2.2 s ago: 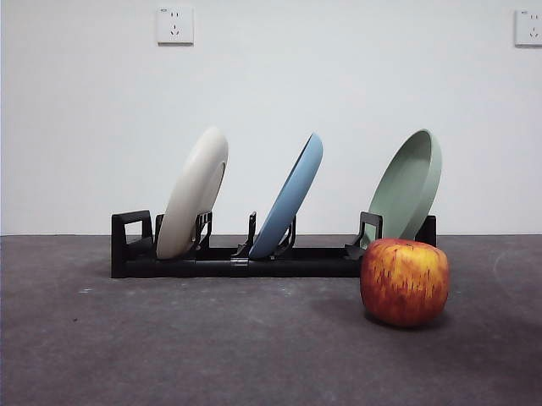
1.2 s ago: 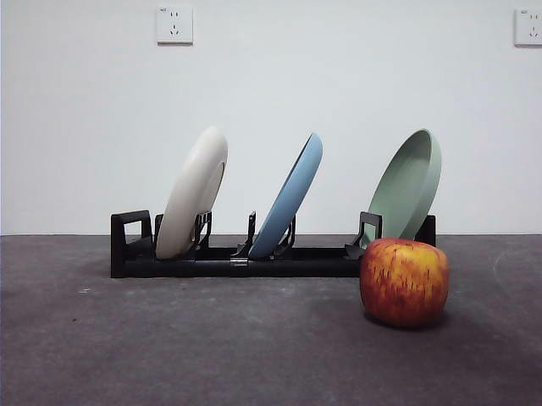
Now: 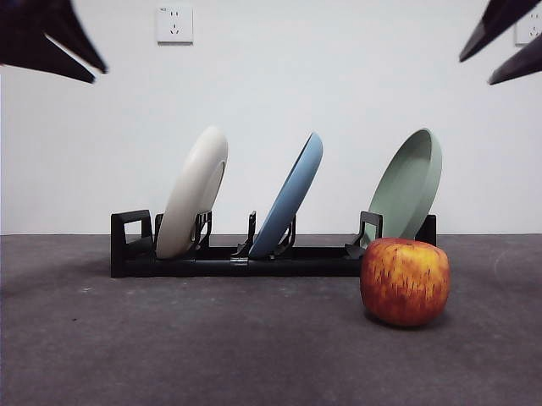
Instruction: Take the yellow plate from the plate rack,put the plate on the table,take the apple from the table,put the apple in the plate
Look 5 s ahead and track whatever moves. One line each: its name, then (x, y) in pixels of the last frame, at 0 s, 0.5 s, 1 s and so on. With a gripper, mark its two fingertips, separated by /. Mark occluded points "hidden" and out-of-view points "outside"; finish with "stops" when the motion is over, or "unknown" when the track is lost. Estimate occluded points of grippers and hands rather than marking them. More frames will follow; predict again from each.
pale cream plate: (192, 193) (192, 193) (193, 190) (193, 136) (140, 24) (151, 128) (199, 279) (204, 305) stops
red and yellow apple: (405, 282) (405, 282) (405, 282) (405, 282) (405, 282) (405, 282) (405, 282) (405, 282) (406, 282) (413, 279) (413, 243)
left gripper: (94, 81)/(107, 72) (171, 105)/(203, 78) (198, 143)/(228, 128) (214, 116)/(227, 118) outside outside (254, 281)/(261, 295) (247, 230)/(274, 240) (237, 59)/(290, 49) outside outside
right gripper: (460, 60)/(489, 83) (452, 56)/(495, 89) (453, 57)/(496, 89) (453, 57)/(496, 89) (453, 57)/(496, 89) (452, 55)/(495, 88) (451, 53)/(495, 85) (429, 58)/(486, 96) (386, 149)/(463, 175) (367, 308)/(449, 295) (358, 276)/(444, 254)

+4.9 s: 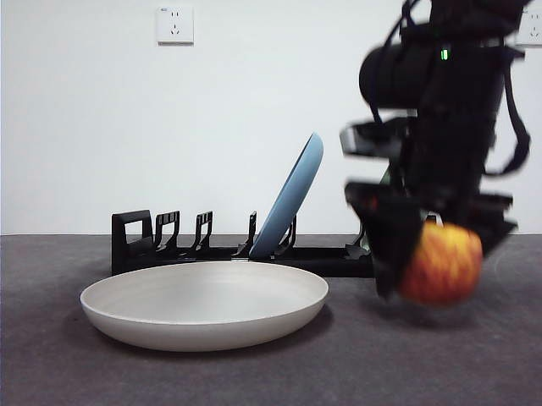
red and yellow apple: (438, 263) (235, 107) (213, 266) (211, 277) (205, 277) stops
right gripper: (384, 298)/(470, 271) (171, 130)/(258, 138) (159, 302)/(240, 279) (157, 313)/(241, 286) (144, 271)/(242, 261) (181, 66)/(266, 97) outside outside (484, 33)/(487, 38) (525, 81)/(527, 89) (531, 89)/(534, 99)

